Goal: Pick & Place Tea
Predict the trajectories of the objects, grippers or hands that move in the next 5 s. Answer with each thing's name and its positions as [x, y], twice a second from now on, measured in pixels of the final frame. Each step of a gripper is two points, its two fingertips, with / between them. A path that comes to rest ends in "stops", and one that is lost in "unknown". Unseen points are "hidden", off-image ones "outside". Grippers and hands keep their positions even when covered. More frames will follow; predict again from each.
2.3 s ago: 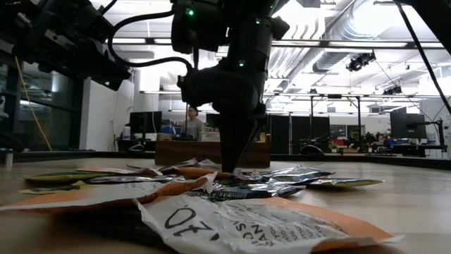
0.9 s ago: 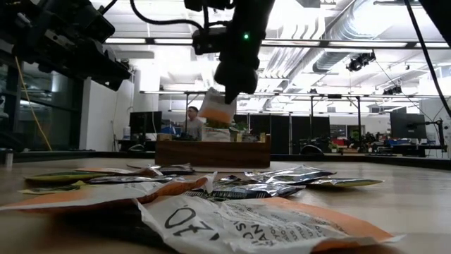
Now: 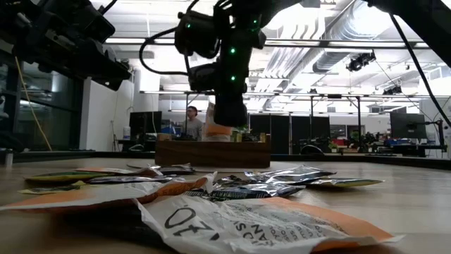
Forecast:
white and orange tea bag: [219, 121] [219, 126] [219, 131] [218, 134] [217, 136] [216, 139] stops
robot's right gripper: [225, 112]/[225, 112] [224, 119]/[224, 119] [225, 121]/[225, 121] [224, 124]/[224, 124] [223, 125]/[223, 125] [223, 127]/[223, 123] [223, 122]/[223, 116] [218, 106]/[219, 101] [213, 114]/[216, 112] [213, 113]/[220, 115] [190, 106]/[202, 111]

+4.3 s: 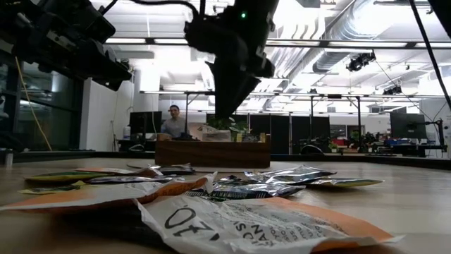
robot's right gripper: [218, 116]/[223, 116] [198, 105]/[209, 110] [154, 138]/[167, 150] [154, 144]/[166, 154] [155, 156]/[169, 167] [145, 146]/[176, 173] [117, 143]/[151, 174] [130, 161]/[165, 188] [143, 173]/[178, 196] [140, 179]/[176, 194] [141, 185]/[175, 195]

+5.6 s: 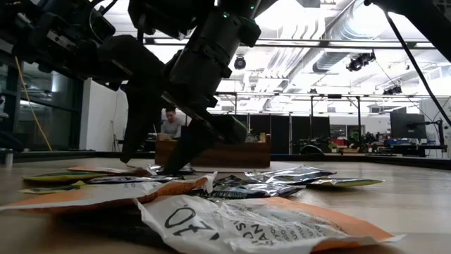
white and orange tea bag: [114, 171] [114, 171] [122, 171] [122, 170] [119, 169] [115, 162] [128, 142] [160, 110] [218, 96] [224, 101] [216, 117]
green and yellow tea bag: [69, 177] [69, 177] [69, 178] [66, 179] [63, 180] [54, 181] [49, 181] stops
robot's right gripper: [144, 199]/[178, 205] [153, 201]/[180, 204] [164, 203]/[172, 203] [167, 198]/[167, 198] [153, 174]/[153, 174] [137, 149]/[137, 149] [145, 123]/[145, 123] [180, 89]/[180, 89] [228, 76]/[228, 76] [231, 86]/[231, 86] [218, 98]/[218, 98]

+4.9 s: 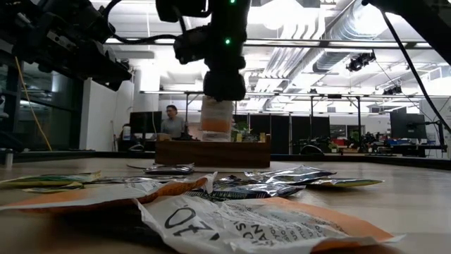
white and orange tea bag: [216, 115] [216, 125] [216, 134] [216, 137] stops
robot's right gripper: [220, 98]/[220, 98] [219, 109]/[219, 109] [217, 118]/[217, 118] [218, 121]/[218, 121] [218, 124]/[218, 124] [218, 125]/[218, 125] [218, 127]/[217, 122] [217, 117]/[216, 107] [233, 93]/[235, 83] [271, 86]/[275, 80] [289, 73]/[299, 77]

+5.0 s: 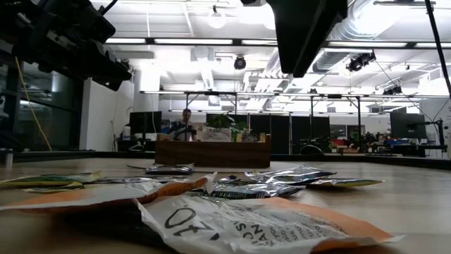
white and orange tea bag: [113, 194] [113, 194] [113, 194] [113, 194] [113, 194] [104, 193] [93, 194] [86, 202] [82, 196] [105, 143] [212, 118]
white and orange tea bag: [261, 226] [261, 226] [261, 226] [261, 226] [261, 226] [257, 228] [253, 231] [256, 235] [261, 236] stops
robot's right gripper: [289, 73]/[299, 77] [272, 147]/[295, 163] [216, 136]/[262, 169] [175, 140]/[239, 185] [159, 137]/[226, 184] [125, 152]/[205, 206] [154, 175]/[201, 204] [183, 194]/[185, 195] [175, 163]/[176, 163] [182, 95]/[182, 95] [240, 95]/[240, 95]

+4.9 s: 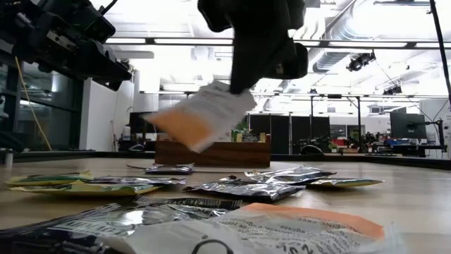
white and orange tea bag: [201, 116] [247, 122] [247, 112] [230, 113] [220, 120] [214, 127] [218, 128] [216, 133] [215, 137] stops
robot's right gripper: [233, 91]/[233, 91] [260, 99]/[260, 99] [256, 94]/[256, 94] [235, 98]/[235, 98] [220, 100]/[220, 100] [219, 112]/[219, 112] [224, 113]/[224, 113] [223, 113]/[223, 112] [221, 115]/[220, 109] [216, 109]/[214, 100] [200, 105]/[198, 99]

